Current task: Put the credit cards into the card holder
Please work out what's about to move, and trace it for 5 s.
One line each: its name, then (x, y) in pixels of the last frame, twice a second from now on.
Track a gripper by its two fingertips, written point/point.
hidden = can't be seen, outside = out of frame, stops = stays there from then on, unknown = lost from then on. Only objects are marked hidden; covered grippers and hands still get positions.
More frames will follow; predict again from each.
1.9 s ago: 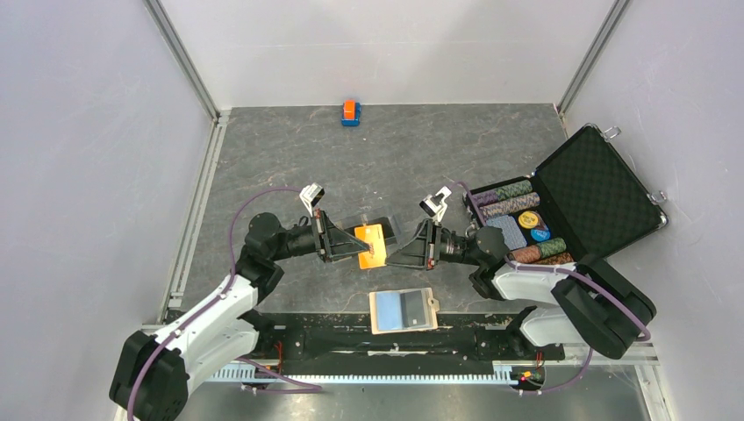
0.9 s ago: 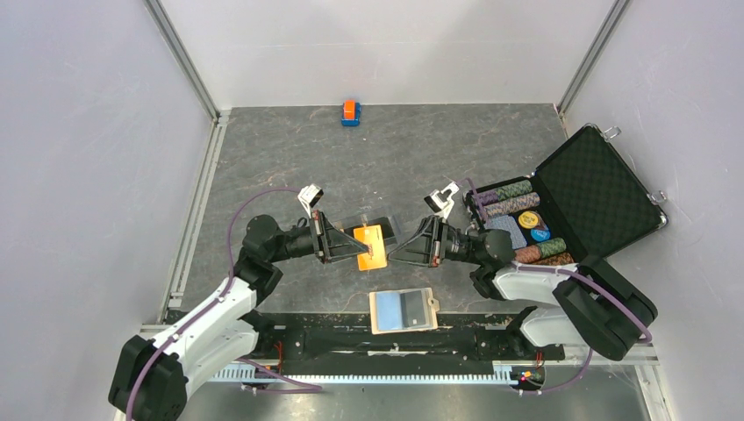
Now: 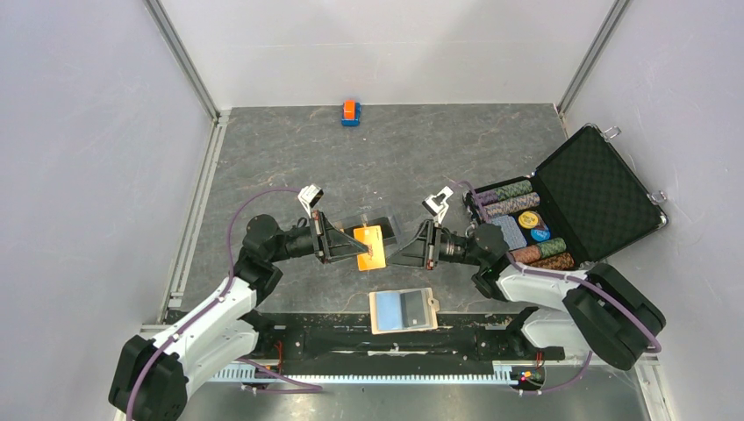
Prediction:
orange credit card: (370, 248) (372, 245) (373, 240) (372, 235) (369, 237) (371, 239) (373, 237) (374, 234) (375, 235) (378, 232) (382, 232)
robot's right gripper: (385, 260)/(385, 260) (377, 265)/(377, 265) (374, 264)/(373, 265) (379, 251)/(378, 252) (375, 248)/(375, 248) (386, 237)/(386, 237) (389, 234)/(389, 234) (389, 230)/(389, 231) (383, 235)/(383, 235) (406, 219)/(406, 219) (408, 214)/(414, 216)

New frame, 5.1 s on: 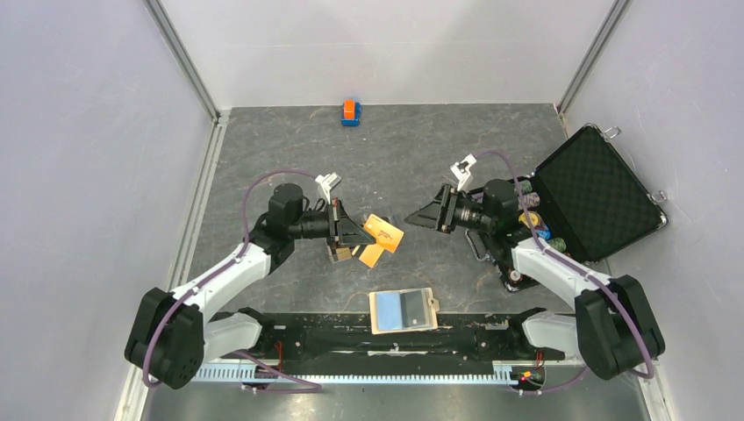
orange credit card: (382, 233) (382, 236) (382, 236) (380, 238) (382, 231) (388, 217) (394, 210) (403, 229) (409, 249) (408, 261) (402, 250)
orange card with black stripe: (374, 249) (373, 251) (370, 252) (367, 257) (365, 257) (362, 256) (357, 253) (351, 241) stops
robot's left gripper: (375, 240)/(375, 240) (374, 244)/(374, 244) (373, 241)/(373, 241) (370, 254)/(370, 254) (369, 253)/(369, 253) (366, 252)/(366, 252) (357, 247)/(357, 247) (353, 226)/(353, 226) (343, 229)/(349, 229) (354, 244)/(361, 241) (387, 252)/(392, 247)
robot's right gripper: (405, 219)/(411, 221) (390, 234)/(390, 234) (391, 229)/(391, 229) (387, 227)/(387, 227) (387, 225)/(387, 225) (398, 204)/(398, 204) (403, 197)/(403, 197) (413, 223)/(413, 223) (418, 243)/(418, 243) (417, 257)/(417, 257) (409, 245)/(409, 245)

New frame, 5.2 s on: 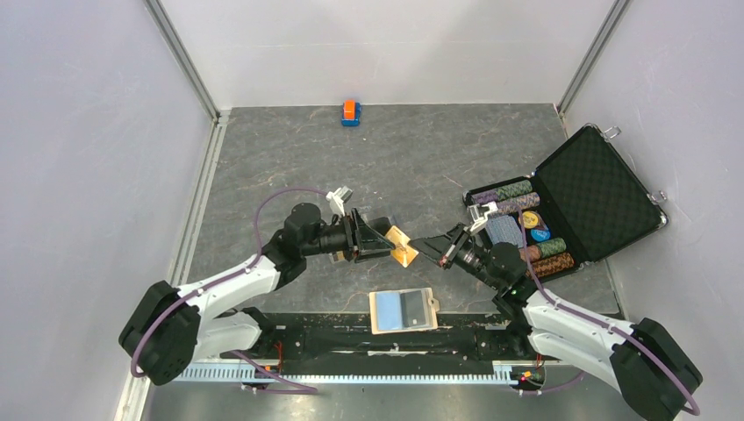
orange credit card: (401, 247) (399, 244) (398, 246) (392, 265) (393, 277) (400, 284) (407, 291) (409, 295) (408, 297) (407, 301) (405, 306)
robot's left gripper: (390, 251)/(395, 245) (383, 250)/(391, 243) (396, 236)/(396, 236) (392, 259)/(392, 259) (390, 266)/(390, 266) (389, 266)/(391, 265) (362, 293)/(363, 293) (361, 309)/(361, 309) (362, 307)/(362, 307) (365, 308)/(365, 308) (369, 317)/(369, 317)
robot's right gripper: (409, 242)/(409, 242) (408, 238)/(408, 238) (404, 240)/(406, 242) (394, 254)/(400, 251) (396, 266)/(396, 264) (392, 271)/(392, 271) (415, 295)/(415, 295) (413, 293)/(413, 293) (411, 295)/(411, 295) (410, 300)/(410, 300) (408, 306)/(408, 306)

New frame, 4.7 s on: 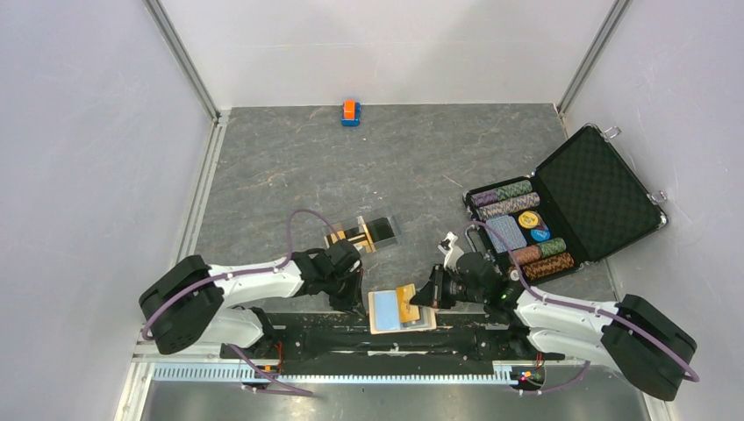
orange credit card: (407, 304) (405, 308) (401, 309) (391, 305) (381, 301) (374, 299) (372, 300) (370, 301) (371, 301) (374, 297) (379, 296)
beige card holder: (403, 311) (403, 311) (403, 311) (396, 306) (389, 301) (384, 299) (383, 300) (383, 300) (385, 300) (389, 299) (395, 298)
robot's left gripper: (365, 313)/(365, 313) (369, 318)/(369, 318) (369, 319)/(369, 319) (368, 319)/(368, 319) (365, 311)/(365, 311) (358, 292)/(358, 292) (346, 307)/(351, 306) (350, 305)/(359, 302) (342, 305)/(357, 300) (356, 301)/(369, 295) (367, 293)/(374, 290)
robot's right gripper: (410, 302)/(410, 302) (407, 306)/(407, 306) (403, 308)/(403, 308) (396, 312)/(396, 312) (386, 303)/(386, 303) (375, 297)/(376, 298) (364, 300)/(375, 299) (355, 302)/(374, 298) (359, 304)/(383, 296) (365, 305)/(389, 296) (381, 299)/(401, 292)

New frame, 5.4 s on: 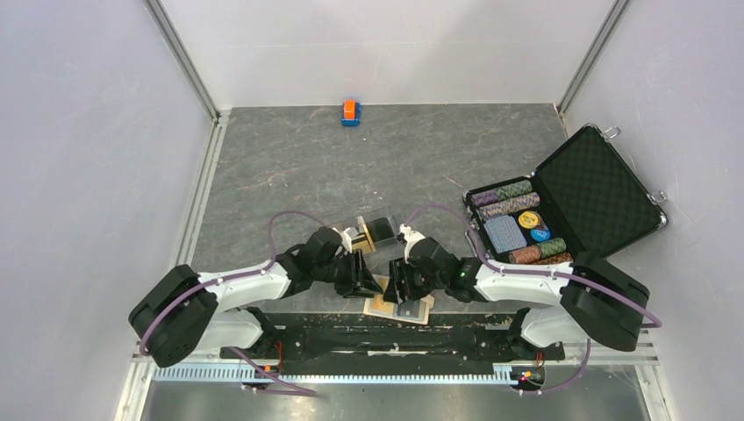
beige card holder: (399, 299) (394, 300) (391, 305) (392, 304) (376, 290) (372, 290) (373, 290) (382, 293) (388, 296) (391, 299) (392, 301)
robot's left gripper: (374, 293)/(382, 290) (356, 301)/(369, 296) (361, 301)/(371, 296) (370, 297)/(370, 297) (357, 281)/(357, 281) (352, 278)/(352, 278) (357, 276)/(358, 276) (375, 277)/(384, 276) (387, 287)/(395, 284) (396, 295)/(399, 294) (398, 297)/(404, 296)
robot's right gripper: (385, 296)/(399, 291) (378, 300)/(390, 294) (372, 310)/(383, 303) (369, 311)/(382, 305) (365, 303)/(384, 292) (367, 300)/(388, 289) (375, 296)/(394, 288) (376, 297)/(392, 291) (382, 289)/(397, 284) (401, 277)/(405, 276) (408, 286)/(408, 286)

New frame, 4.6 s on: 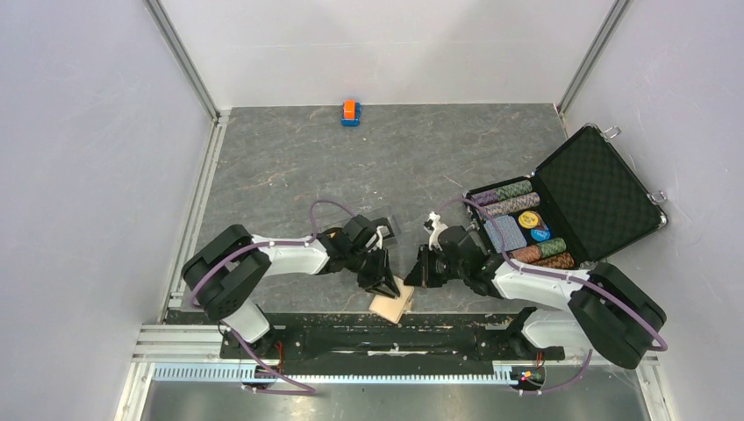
robot's left gripper: (396, 295)/(399, 294) (405, 298)/(411, 297) (411, 298)/(414, 298) (402, 301)/(402, 301) (394, 294)/(394, 294) stops
robot's right gripper: (405, 282)/(406, 281) (407, 286)/(408, 286) (407, 286)/(407, 286) (406, 286)/(407, 286) (407, 286)/(407, 286) (407, 286)/(407, 286) (404, 285)/(404, 285) (398, 298)/(398, 298) stops

